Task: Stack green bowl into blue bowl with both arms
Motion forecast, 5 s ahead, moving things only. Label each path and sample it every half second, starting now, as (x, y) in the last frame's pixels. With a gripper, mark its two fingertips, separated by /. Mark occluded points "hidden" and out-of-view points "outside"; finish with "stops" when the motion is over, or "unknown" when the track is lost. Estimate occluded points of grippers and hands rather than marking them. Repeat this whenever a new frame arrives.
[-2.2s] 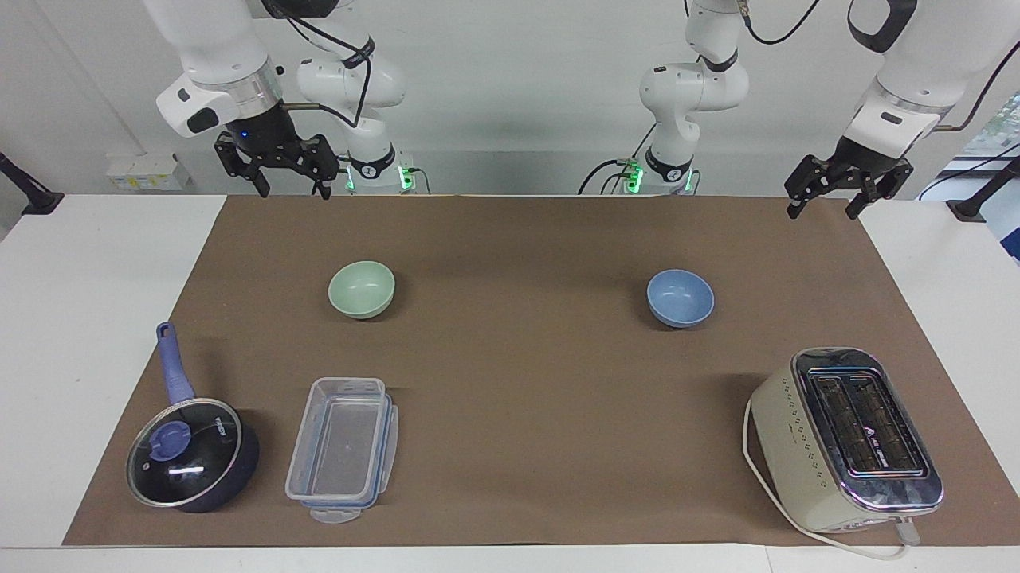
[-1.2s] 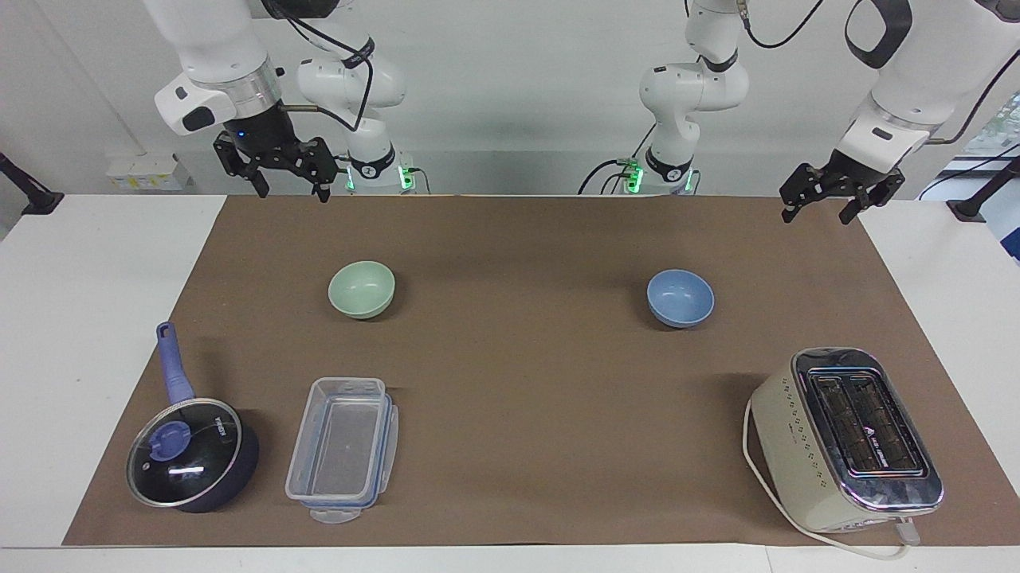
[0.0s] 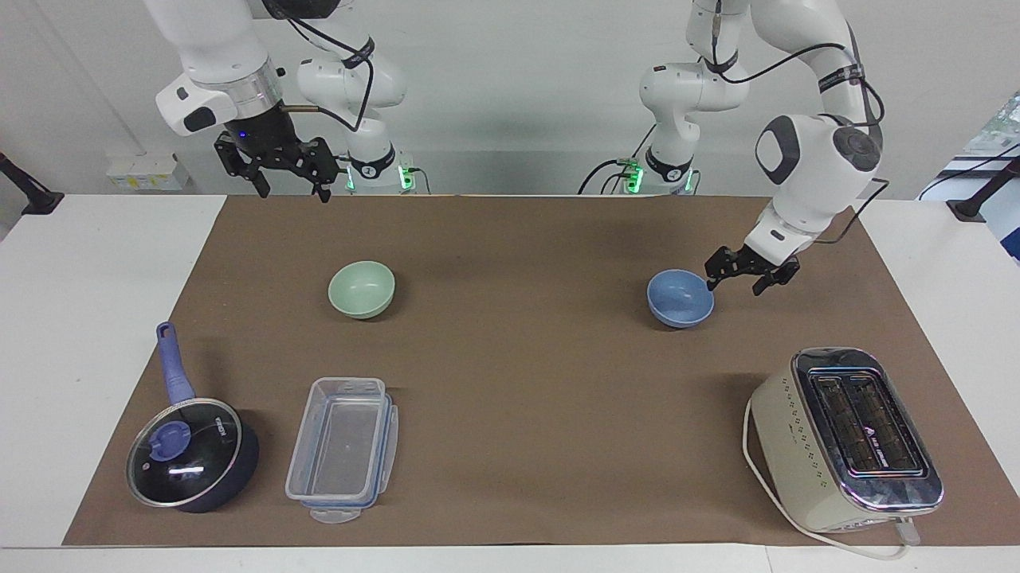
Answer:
blue bowl: (681, 298) (681, 298) (676, 298) (663, 299) (660, 296) (587, 278) (557, 271) (541, 269) stops
robot's left gripper: (713, 288)/(755, 292) (687, 295)/(728, 299) (673, 302)/(701, 306) (687, 307)/(690, 307) (686, 305)/(689, 306) (611, 288)/(614, 289) (564, 275)/(567, 276) (559, 280)/(568, 283) (576, 278)/(615, 285) (656, 291)/(699, 295) (752, 278)/(802, 283)

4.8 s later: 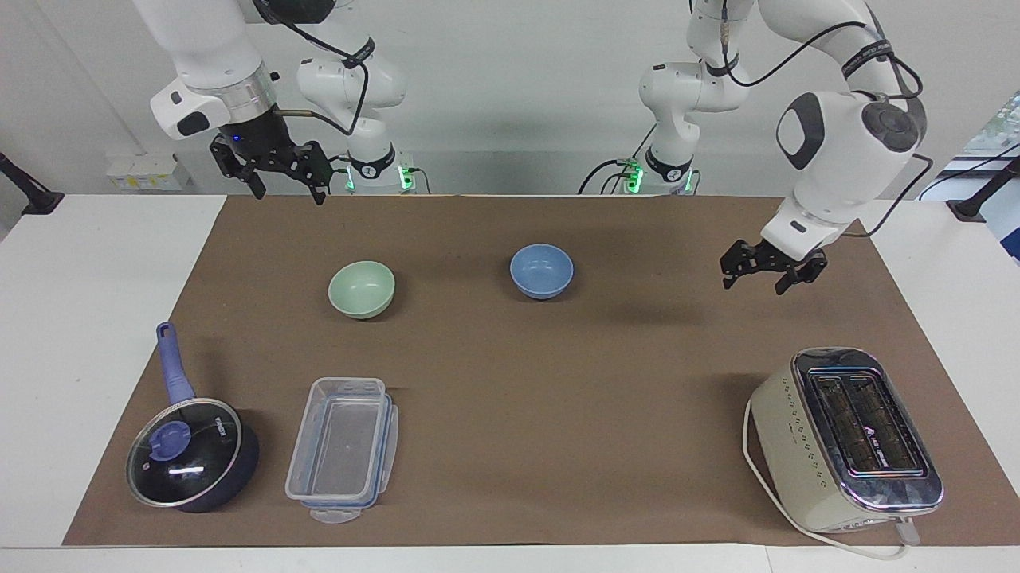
green bowl: (362, 290) (362, 290) (362, 290) (362, 290) (362, 290) (362, 290) (365, 289) (387, 280) (441, 261) (500, 250) (537, 250)
robot's left gripper: (727, 286)/(775, 291) (770, 251)/(824, 255) (784, 244)/(839, 246) stops
robot's right gripper: (264, 194)/(320, 200) (263, 220)/(318, 223) (287, 279)/(335, 277) (308, 296)/(350, 289) (313, 307)/(353, 297) (317, 311)/(352, 301) (338, 305)/(353, 301) (357, 297)/(359, 296) (417, 274)/(419, 273) (476, 258)/(478, 257) (511, 260)/(513, 260)

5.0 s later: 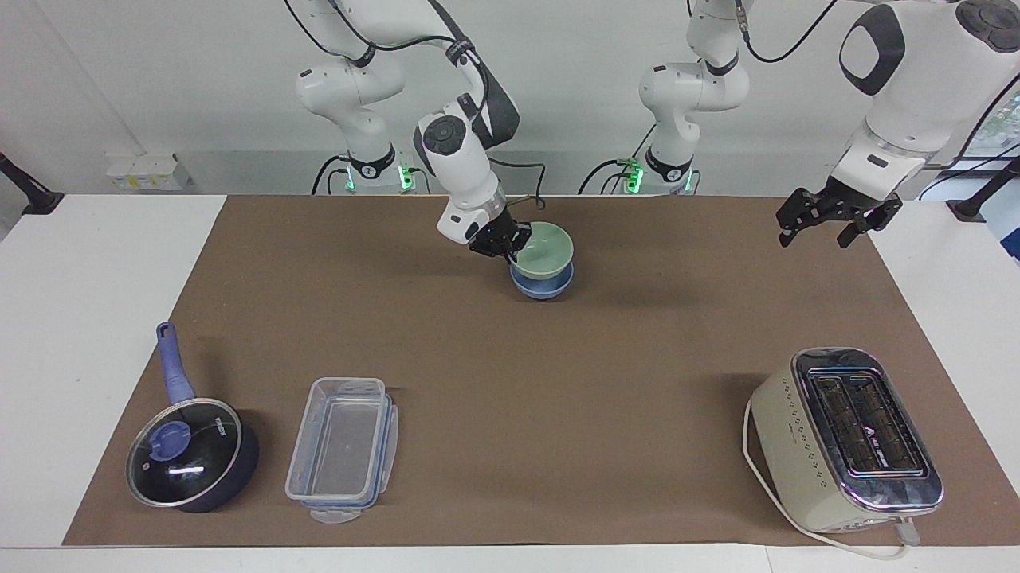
robot's right gripper: (512, 261)/(514, 261) (520, 263)/(522, 262) (518, 264)/(521, 264) (513, 266)/(526, 263) (513, 267)/(531, 263) (452, 263)/(495, 254) (363, 250)/(412, 249) (305, 202)/(363, 206) (264, 186)/(324, 191) stops

